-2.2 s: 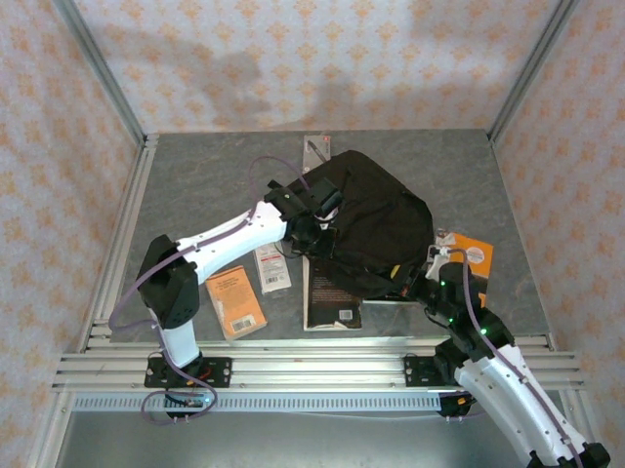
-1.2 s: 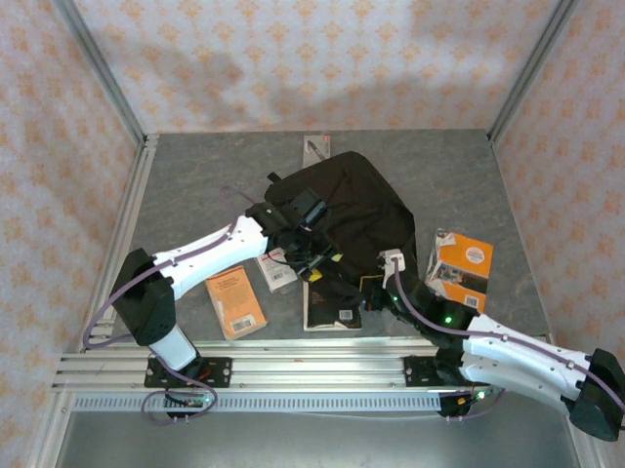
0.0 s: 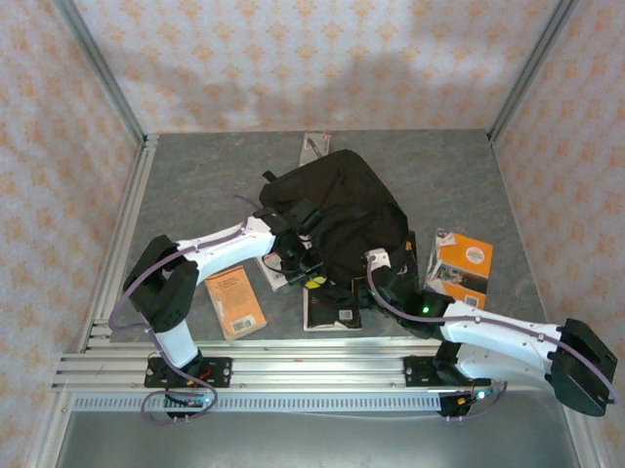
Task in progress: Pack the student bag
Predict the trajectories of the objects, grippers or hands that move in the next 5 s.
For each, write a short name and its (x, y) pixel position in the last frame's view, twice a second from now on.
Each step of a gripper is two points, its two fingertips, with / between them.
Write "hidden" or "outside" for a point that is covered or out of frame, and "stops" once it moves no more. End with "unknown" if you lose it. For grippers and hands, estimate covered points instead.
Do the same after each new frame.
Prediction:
robot's left gripper: (317, 283)/(320, 282) (304, 285)/(308, 284) (279, 270)/(285, 268) (306, 265)/(319, 259) (312, 258)/(324, 252) (312, 265)/(324, 261) (311, 269)/(322, 266) (312, 268)/(325, 266) (312, 275)/(324, 273) (317, 277)/(328, 276) (322, 277)/(322, 277)

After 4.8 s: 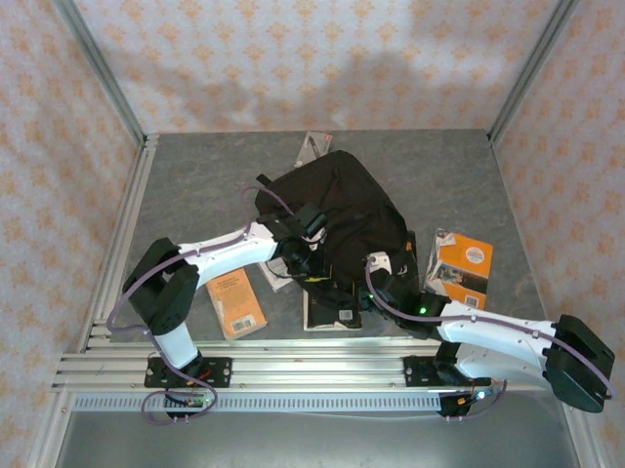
black backpack: (334, 223) (335, 223) (328, 220) (321, 217) (317, 216) (318, 219) stops
robot's left gripper: (321, 277)/(327, 276) (314, 269)/(314, 269) (281, 249)/(281, 249) (277, 219)/(277, 219) (255, 215)/(255, 215) (243, 230)/(255, 229) (310, 230)/(336, 248) (326, 237)/(348, 258) (340, 249)/(344, 253) (313, 219)/(313, 219) (313, 206)/(313, 206)
robot's right gripper: (358, 284)/(358, 284) (362, 282)/(362, 282) (366, 283)/(366, 283) (351, 269)/(351, 268) (342, 260)/(342, 260) (358, 258)/(358, 258) (362, 265)/(362, 265) (362, 265)/(363, 265) (362, 265)/(363, 265) (369, 264)/(369, 264) (391, 245)/(398, 246)

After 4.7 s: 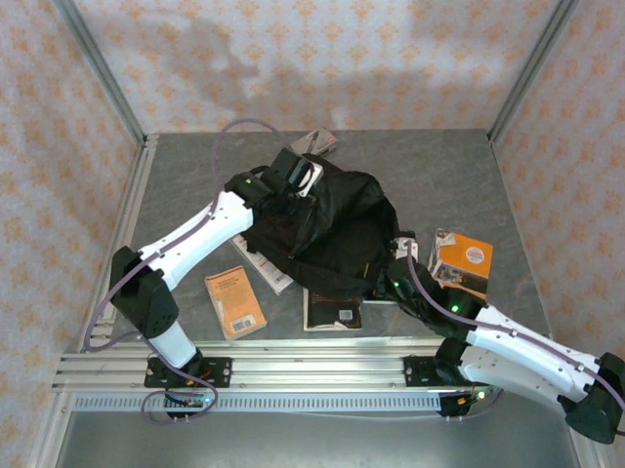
black backpack: (320, 224) (317, 222) (316, 224) (317, 224) (318, 224) (318, 223) (316, 221) (291, 181) (237, 158) (223, 199) (226, 218)
robot's left gripper: (306, 206)/(306, 206) (320, 207)/(320, 207) (321, 209)/(330, 211) (320, 193)/(343, 196) (345, 205)/(365, 207) (348, 209)/(354, 209) (345, 208)/(345, 208) (279, 123)/(279, 123) (202, 84)/(202, 84) (223, 148)/(223, 148) (227, 167)/(227, 167)
robot's right gripper: (371, 266)/(377, 267) (389, 240)/(389, 240) (362, 219)/(362, 219) (348, 215)/(348, 215) (345, 214)/(345, 214) (345, 216)/(345, 216) (346, 215)/(346, 215) (375, 170)/(390, 181) (363, 194)/(384, 203) (331, 215)/(352, 222) (323, 227)/(331, 230)

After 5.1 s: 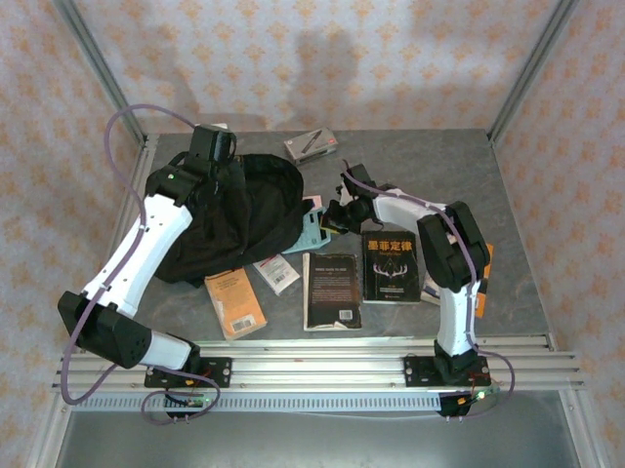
black backpack: (226, 217) (228, 218) (232, 220) (246, 208) (252, 202) (248, 203) (243, 201) (237, 200) (236, 194) (231, 179) (223, 177)
light blue calculator: (304, 231) (327, 223) (355, 190) (308, 192) (269, 196) (248, 202) (241, 200) (234, 198) hidden hidden hidden
small light orange book: (235, 302) (235, 302) (234, 310) (234, 311) (234, 312) (234, 311) (233, 308) (233, 304) (251, 286) stops
robot's left gripper: (229, 168)/(229, 168) (228, 172)/(228, 172) (242, 175)/(242, 175) (255, 154)/(255, 154) (262, 152)/(262, 152) (232, 142)/(232, 142) (223, 133)/(223, 133) (223, 133)/(223, 133) (219, 131)/(219, 131) (196, 113)/(196, 113) (179, 115)/(179, 115)
robot's right gripper: (324, 227)/(326, 228) (348, 219)/(348, 219) (378, 192)/(378, 192) (322, 197)/(322, 197) (265, 186)/(276, 193) (296, 176)/(315, 181) (265, 275)/(265, 275) (236, 298)/(237, 297) (265, 270)/(272, 266) (295, 207)/(312, 205) (306, 194)/(338, 196)

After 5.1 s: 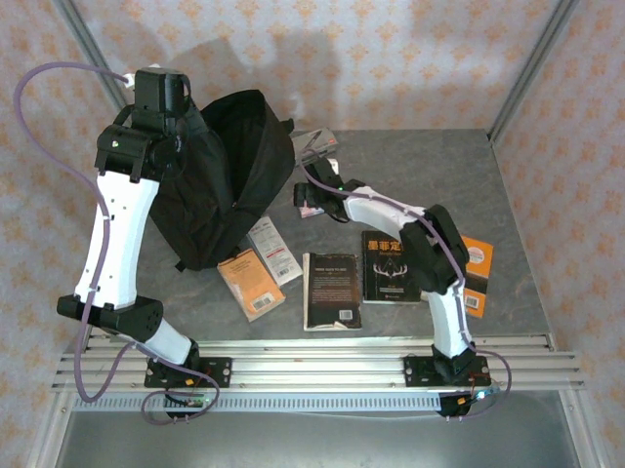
black backpack: (221, 177) (221, 181) (229, 188) (237, 194) (241, 195) (241, 195) (232, 186) (228, 190) (230, 200) (229, 212) (233, 216)
small pink box: (312, 207) (310, 208) (324, 196) (338, 185) (299, 156) (251, 200) hidden hidden hidden hidden hidden
robot's left gripper: (179, 115)/(179, 115) (187, 116)/(187, 116) (192, 116)/(192, 116) (210, 116)/(210, 116) (229, 116)/(229, 116) (228, 116)/(228, 116) (195, 108)/(195, 108) (207, 114)/(207, 114) (213, 130)/(213, 130) (207, 148)/(212, 148) (258, 102)/(284, 100)
robot's right gripper: (303, 194)/(335, 195) (300, 203)/(325, 200) (313, 203)/(323, 202) (353, 177)/(354, 177) (336, 130)/(337, 130) (249, 167)/(278, 165) (319, 134)/(354, 138) (361, 179)/(395, 181) (378, 194)/(412, 196) (377, 200)/(411, 203) (381, 204)/(414, 207)

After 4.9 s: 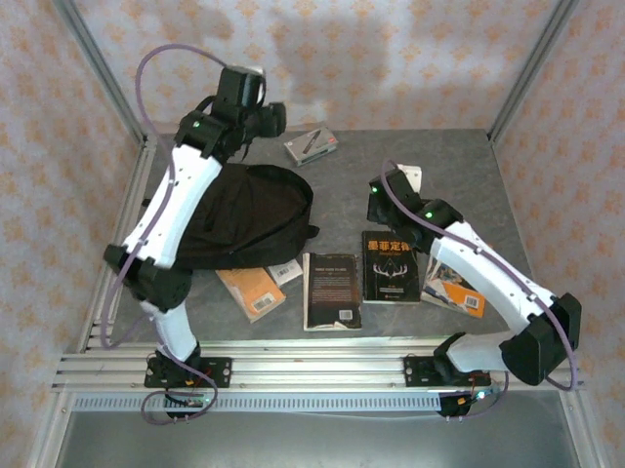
grey pen box: (311, 146) (314, 146) (318, 145) (322, 144) (331, 172) (340, 192) (347, 200) (350, 205) stops
robot's left gripper: (248, 115)/(275, 114) (277, 134)/(295, 125) (291, 144)/(304, 132) (303, 153)/(317, 144) (322, 169)/(336, 163) (353, 211)/(367, 208) (316, 159)/(336, 151) (251, 177)/(272, 165) (248, 188)/(270, 176) (249, 196)/(271, 184) (242, 199)/(265, 187)
robot's right gripper: (381, 203)/(415, 206) (382, 213)/(413, 220) (384, 226)/(415, 233) (388, 225)/(418, 231) (402, 223)/(434, 230) (420, 213)/(452, 224) (377, 187)/(410, 196) (345, 195)/(376, 200) (336, 206)/(367, 209) (334, 218)/(365, 216) (343, 211)/(369, 209)

